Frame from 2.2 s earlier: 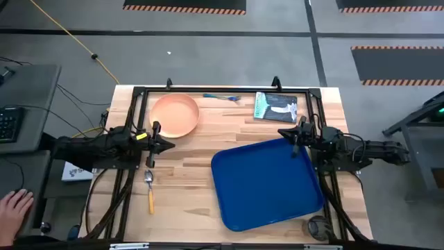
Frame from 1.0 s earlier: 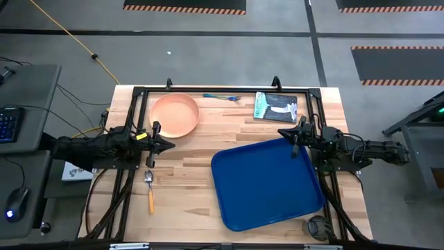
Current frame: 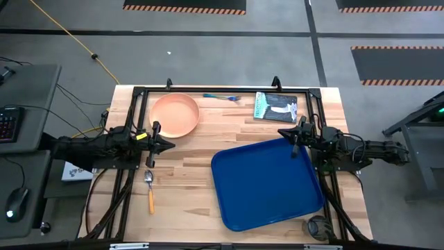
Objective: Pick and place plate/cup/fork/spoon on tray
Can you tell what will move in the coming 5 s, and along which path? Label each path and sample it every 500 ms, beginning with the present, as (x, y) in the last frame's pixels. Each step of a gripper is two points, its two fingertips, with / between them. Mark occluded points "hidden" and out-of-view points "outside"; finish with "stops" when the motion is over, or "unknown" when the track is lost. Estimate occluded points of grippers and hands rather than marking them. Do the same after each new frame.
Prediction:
peach plate: (174, 115) (174, 115) (174, 115) (174, 115) (174, 115) (174, 115) (188, 115) (212, 116) (237, 157) (253, 177) (260, 178)
robot's left gripper: (175, 146)/(175, 146) (175, 146)/(175, 146) (174, 142)/(174, 142) (178, 115)/(181, 121) (184, 124)/(190, 131) (186, 127)/(191, 133) (187, 129)/(188, 130) (214, 141)/(214, 141) (225, 185)/(225, 185) (243, 204)/(243, 204) (244, 200)/(244, 201)

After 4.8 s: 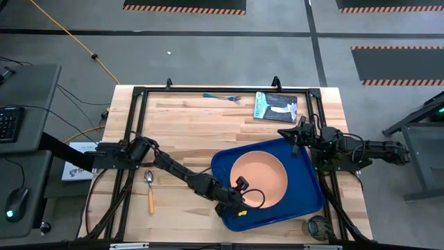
robot's left gripper: (244, 201)/(244, 201) (250, 198)/(249, 199) (253, 196)/(249, 202) (255, 185)/(254, 187) (249, 189)/(249, 189) (251, 193)/(251, 193) (246, 153)/(246, 153) (209, 131)/(209, 131) (204, 125)/(204, 125) stops
robot's right gripper: (278, 131)/(278, 130) (278, 131)/(278, 130) (278, 131)/(278, 130) (278, 131)/(278, 130) (278, 131)/(278, 130) (278, 131)/(278, 130) (278, 131)/(278, 130) (278, 131)/(278, 130) (278, 131)/(278, 130) (285, 122)/(285, 122) (279, 129)/(279, 124)

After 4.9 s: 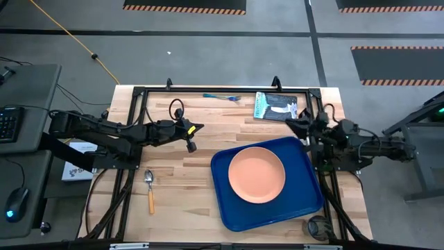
dark translucent cup: (318, 228) (318, 228) (318, 228) (318, 228) (318, 228) (317, 228) (315, 228) (295, 228) (278, 188) (275, 154) (291, 148)
robot's right gripper: (286, 122)/(285, 120) (287, 167)/(288, 162) (307, 208)/(312, 201) (319, 221)/(324, 213) (315, 220)/(319, 210) (317, 219)/(320, 210) (317, 217)/(319, 213) (314, 224)/(314, 224) (278, 182)/(278, 182) (284, 151)/(284, 151) (302, 144)/(302, 144)

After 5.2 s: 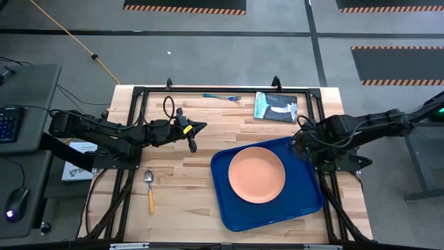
robot's right gripper: (309, 147)/(309, 147) (305, 150)/(305, 150) (304, 149)/(304, 149) (299, 150)/(299, 150) (300, 151)/(300, 151) (299, 151)/(299, 151) (298, 152)/(303, 150) (300, 146)/(306, 143) (275, 153)/(278, 148) (254, 141)/(258, 134) (249, 132)/(253, 126)

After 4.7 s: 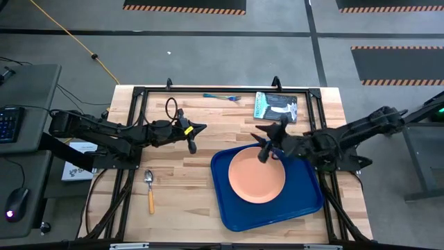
spoon with orange handle: (150, 191) (150, 191) (150, 191) (150, 191) (151, 190) (158, 184) (165, 178) (165, 186) stops
robot's left gripper: (207, 126)/(207, 126) (198, 132)/(200, 140) (159, 166)/(159, 176) (151, 167)/(149, 177) (149, 166)/(147, 175) (148, 170)/(147, 174) (153, 170)/(153, 170) (160, 167)/(160, 167) (155, 162)/(156, 166) (155, 163)/(159, 169) (152, 170)/(157, 174)
robot's right gripper: (251, 133)/(255, 127) (249, 132)/(253, 126) (250, 133)/(253, 127) (250, 134)/(253, 127) (250, 135)/(253, 129) (250, 135)/(254, 129) (250, 135)/(254, 129) (250, 135)/(254, 129) (251, 136)/(254, 129) (248, 140)/(251, 133) (247, 141)/(250, 135)

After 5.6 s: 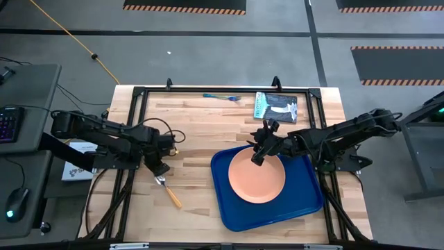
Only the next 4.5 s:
spoon with orange handle: (169, 190) (194, 186) (215, 181) (225, 179) (224, 181) (225, 185) (228, 191) stops
robot's left gripper: (156, 175)/(156, 176) (178, 162)/(178, 162) (208, 168)/(208, 169) (220, 159)/(220, 159) (221, 157)/(221, 157) (221, 167)/(221, 167) (220, 172)/(220, 172) (219, 169)/(219, 171) (219, 164)/(220, 171) (219, 127)/(222, 135)
robot's right gripper: (247, 141)/(250, 135) (247, 147)/(249, 140) (252, 149)/(255, 142) (254, 155)/(256, 149) (255, 155)/(257, 148) (254, 155)/(257, 148) (255, 155)/(257, 148) (255, 155)/(257, 148) (255, 155)/(257, 148) (253, 151)/(256, 144)

